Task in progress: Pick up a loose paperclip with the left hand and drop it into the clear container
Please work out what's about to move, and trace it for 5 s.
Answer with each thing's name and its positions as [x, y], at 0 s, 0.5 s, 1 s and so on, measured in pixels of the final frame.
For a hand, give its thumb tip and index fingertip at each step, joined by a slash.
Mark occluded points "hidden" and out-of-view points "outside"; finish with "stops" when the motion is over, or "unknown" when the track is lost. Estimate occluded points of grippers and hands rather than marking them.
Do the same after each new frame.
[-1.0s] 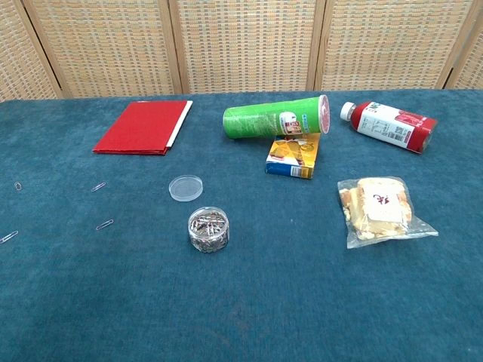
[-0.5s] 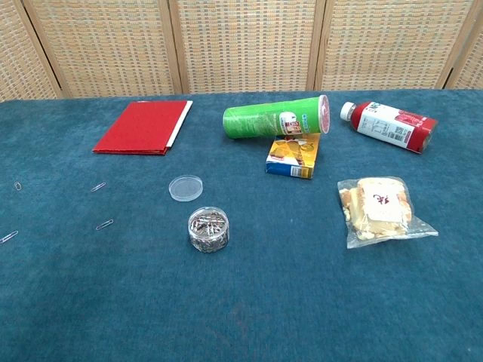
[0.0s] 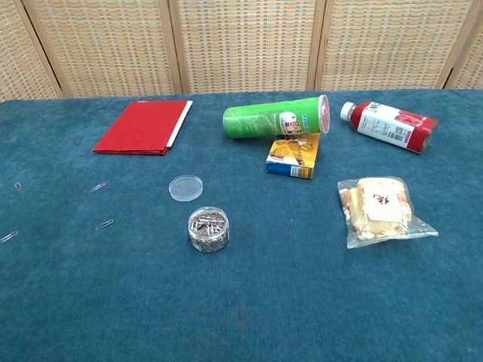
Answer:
small silver paperclip: [18, 186] [18, 186] [18, 186] [18, 186] [19, 186] [20, 184] [49, 162] [135, 164] [186, 193] [195, 216] [198, 223]
left robot hand: outside [1, 186]/[14, 169] [9, 191]/[19, 178] [15, 192]/[22, 182] [18, 189]/[23, 184] [20, 186]/[22, 182] [48, 164]/[50, 160] [134, 165]/[137, 161] [185, 194]/[188, 190] [189, 216]/[193, 205] [169, 208]/[201, 156]

